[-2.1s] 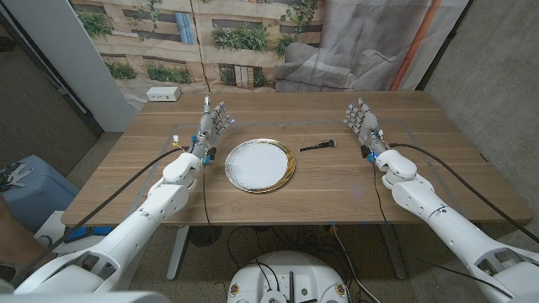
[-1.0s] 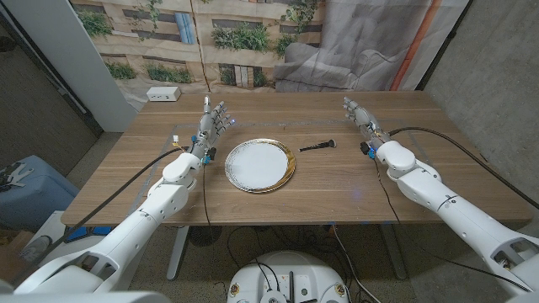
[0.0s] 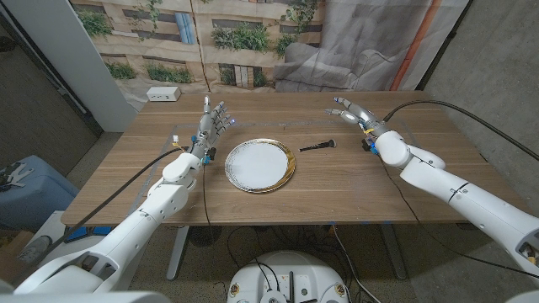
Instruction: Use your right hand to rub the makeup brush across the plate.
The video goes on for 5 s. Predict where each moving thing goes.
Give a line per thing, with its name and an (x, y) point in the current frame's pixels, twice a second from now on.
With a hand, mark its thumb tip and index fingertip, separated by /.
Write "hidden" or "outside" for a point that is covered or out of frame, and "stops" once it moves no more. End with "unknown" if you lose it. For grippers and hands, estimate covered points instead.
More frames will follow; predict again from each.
right robot hand: (326, 111)/(334, 99) (323, 120)/(327, 103) (320, 127)/(322, 110) (318, 134)/(317, 117) (316, 141)/(314, 124) (317, 145)/(313, 129) (317, 150)/(311, 135) (317, 152)/(311, 140) stops

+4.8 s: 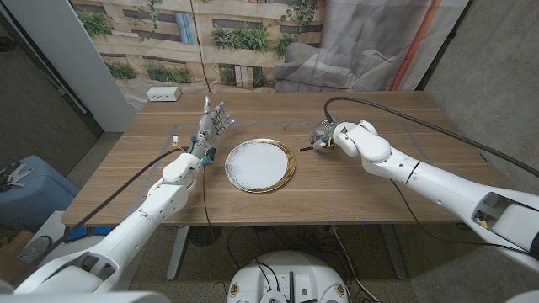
black makeup brush: (319, 146) (319, 147) (319, 148) (318, 148) (318, 148) (318, 146) (318, 143) (316, 139) (313, 135) (307, 131) (299, 131)
right robot hand: (315, 149)/(312, 142) (317, 150)/(312, 143) (318, 151)/(313, 144) (318, 151)/(314, 145) (318, 150)/(314, 145) (318, 147)/(314, 142) (318, 144)/(315, 139) (317, 140)/(314, 135) (312, 134)/(311, 130) (306, 130)/(305, 126) (297, 130)/(298, 126)

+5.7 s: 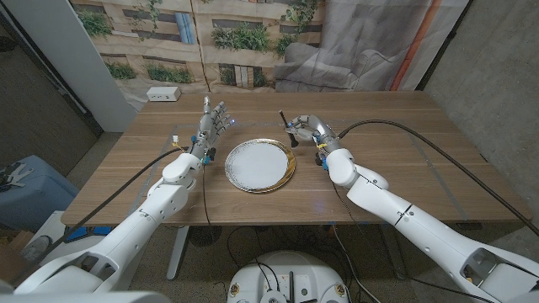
black makeup brush: (289, 130) (282, 132) (277, 135) (273, 139) (269, 141) (265, 144) (266, 145) (272, 145) (277, 145) (279, 143) (281, 142)
right robot hand: (286, 130)/(288, 125) (280, 133)/(283, 128) (276, 136)/(279, 131) (272, 140)/(275, 135) (268, 143)/(270, 137) (263, 145)/(265, 139) (264, 145)/(267, 140) (270, 145)/(273, 140) (274, 145)/(278, 140) (277, 144)/(280, 139) (279, 143)/(281, 138)

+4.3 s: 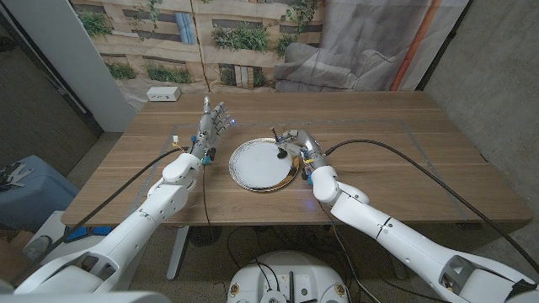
black makeup brush: (278, 144) (280, 142) (281, 142) (281, 142) (277, 143) (273, 144) (270, 145) (266, 145) (264, 145) (268, 146) (273, 146)
right robot hand: (276, 144)/(280, 139) (279, 143)/(281, 138) (279, 143)/(282, 138) (280, 143)/(282, 138) (276, 144)/(278, 139) (271, 144)/(274, 139) (268, 144)/(271, 139) (264, 144)/(267, 139) (262, 145)/(265, 140) (266, 146)/(269, 141) (271, 146)/(274, 141)

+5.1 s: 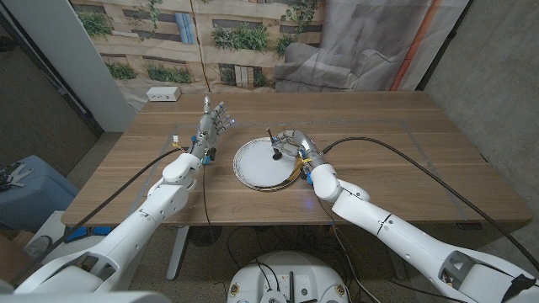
black makeup brush: (274, 146) (276, 145) (277, 144) (274, 144) (271, 144) (267, 143) (265, 141) (266, 137) (272, 133) (282, 130) (295, 129)
right robot hand: (272, 146)/(275, 141) (274, 145)/(277, 140) (276, 144)/(278, 139) (272, 144)/(274, 139) (268, 144)/(271, 139) (265, 143)/(267, 138) (263, 141)/(266, 136) (264, 137)/(267, 132) (271, 133)/(274, 128) (280, 130)/(284, 125) (293, 130)/(296, 124)

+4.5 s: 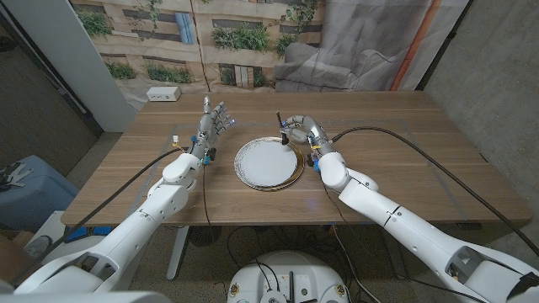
black makeup brush: (282, 130) (295, 129) (308, 128) (316, 129) (322, 131) (327, 133) (329, 138) (329, 140) stops
right robot hand: (280, 130)/(284, 125) (293, 130)/(296, 124) (307, 129)/(308, 123) (316, 129)/(315, 123) (322, 131)/(321, 126) (326, 135)/(324, 130) (328, 139)/(326, 134) (327, 141)/(325, 136) (325, 142)/(323, 136) (322, 142)/(321, 132) (320, 143)/(320, 129)

